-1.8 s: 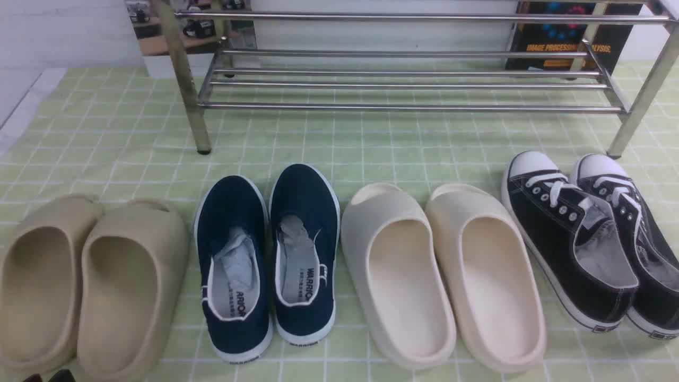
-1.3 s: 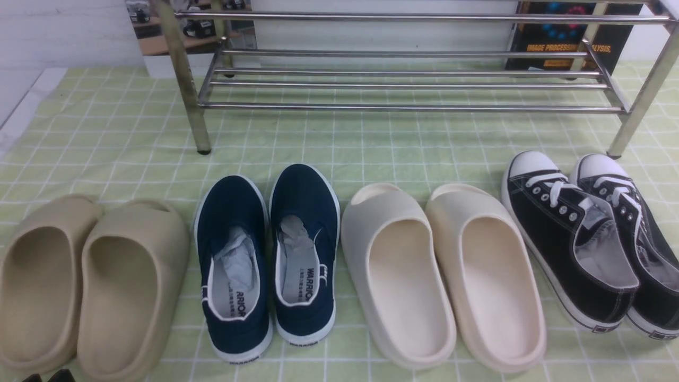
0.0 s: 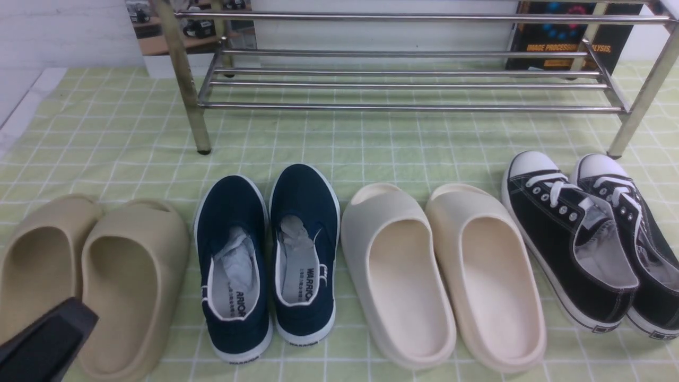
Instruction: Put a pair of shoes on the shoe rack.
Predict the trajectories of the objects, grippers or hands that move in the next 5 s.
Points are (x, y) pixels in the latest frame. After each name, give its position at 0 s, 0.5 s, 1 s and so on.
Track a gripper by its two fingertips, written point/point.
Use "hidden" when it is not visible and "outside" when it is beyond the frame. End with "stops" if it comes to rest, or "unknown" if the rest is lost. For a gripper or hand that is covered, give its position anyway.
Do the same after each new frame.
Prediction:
navy slip-on shoe: (233, 268) (233, 268) (233, 268) (233, 268) (233, 234) (248, 162) (277, 115) (291, 93) (290, 82) stops
robot's left gripper: (67, 314)/(70, 307) outside (147, 302)/(184, 305) (200, 295)/(241, 291) (210, 273)/(213, 272) (232, 166)/(235, 166) (268, 117)/(271, 117) (283, 99)/(285, 99) (284, 84)/(286, 83) (275, 80)/(287, 77) (276, 60)/(283, 60)

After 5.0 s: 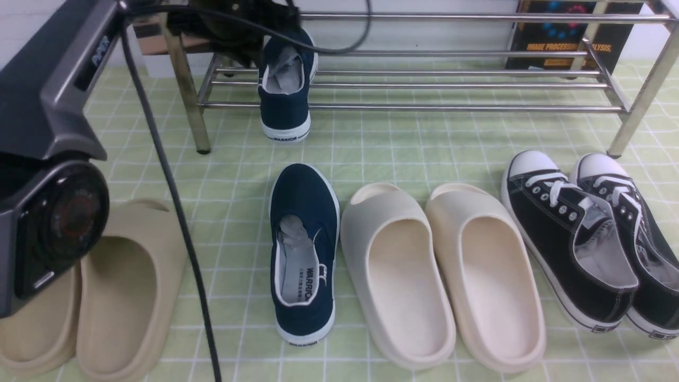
navy slip-on shoe: (303, 254) (303, 254) (303, 254) (303, 254) (303, 254) (303, 254) (303, 254) (303, 254) (303, 254) (315, 203) (346, 140)
robot's left gripper: (276, 60)/(283, 60) (308, 115)/(308, 115) (290, 133)/(290, 133) (278, 100)/(278, 100) (274, 81)/(274, 81) outside (218, 244)/(218, 244) (261, 272)/(274, 273) (278, 287)/(299, 285) (295, 220)/(296, 219) (338, 153)/(339, 153)

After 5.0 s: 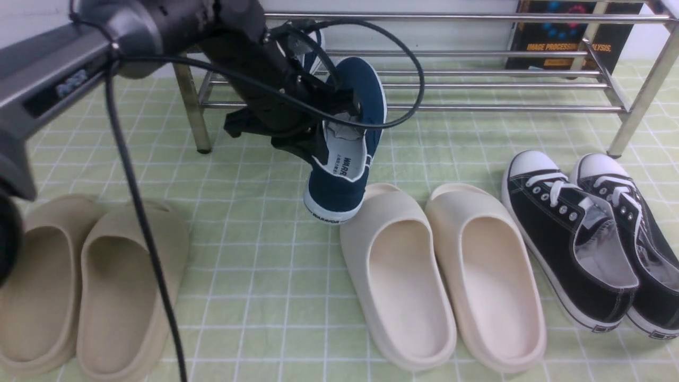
navy slip-on shoe: (346, 140) (355, 84) (359, 81) (354, 70) (352, 74) (349, 77) (349, 78) (350, 74) stops
robot's left gripper: (338, 153)/(339, 153) (355, 104)/(356, 104) (351, 101)/(352, 101) (353, 88)/(354, 88) (338, 68)/(359, 63) (326, 36)/(326, 36) (344, 122)/(344, 122) (359, 98)/(359, 98) (343, 89)/(343, 89) outside outside

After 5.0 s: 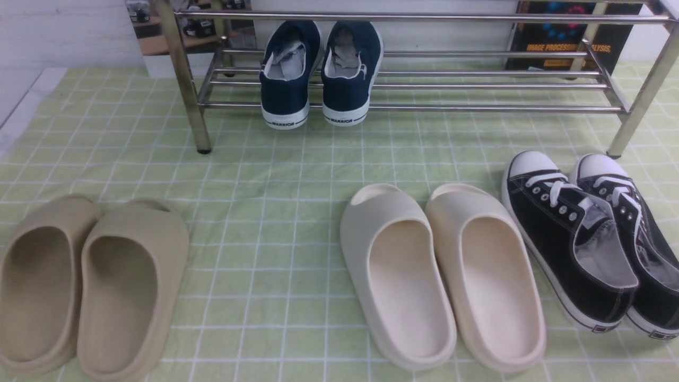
robot's left gripper: outside outside (5, 259)/(5, 259) (4, 292)/(4, 292) (19, 367)/(19, 367) outside stops

